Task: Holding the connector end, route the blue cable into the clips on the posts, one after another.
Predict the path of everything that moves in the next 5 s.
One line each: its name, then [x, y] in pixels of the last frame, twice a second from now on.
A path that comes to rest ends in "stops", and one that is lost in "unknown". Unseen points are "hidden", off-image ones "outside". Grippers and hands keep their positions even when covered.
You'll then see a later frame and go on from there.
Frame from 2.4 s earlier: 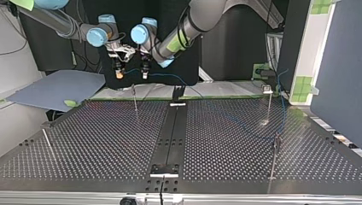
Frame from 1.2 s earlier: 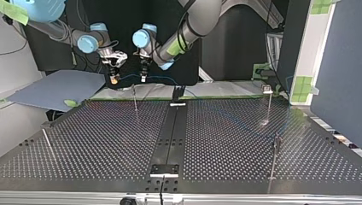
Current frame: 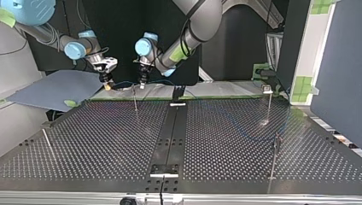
blue cable: [218, 109] [218, 109] [217, 110] [215, 113] [213, 116] [212, 116] [214, 114] [215, 112] [217, 109] stops
robot's left gripper: [142, 87] [145, 88] [143, 90] [143, 96] [146, 104] [148, 108] [149, 107] [149, 102] [145, 99] [145, 93] [137, 88]
robot's right gripper: [110, 86] [108, 87] [108, 88] [108, 90] [105, 96] [103, 100] [106, 97] stops

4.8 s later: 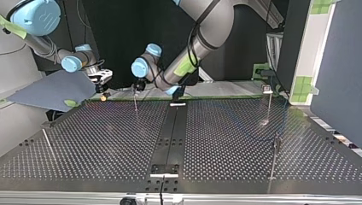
robot's left gripper: [137, 92] [143, 82] [136, 80] [133, 82] [135, 82] [136, 82] [138, 82] [139, 79] [134, 77] [143, 76] [151, 72]

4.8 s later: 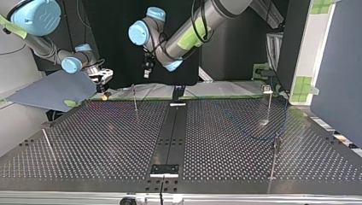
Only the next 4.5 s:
blue cable: [219, 107] [219, 107] [219, 108] [218, 108] [215, 108] [212, 109] [209, 110] stops
robot's left gripper: [148, 73] [155, 71] [168, 80] [174, 78] [183, 68] [190, 58] [194, 53] stops
robot's right gripper: [107, 95] [107, 95] [106, 95] [103, 94] [97, 93] [91, 95] [88, 101] stops

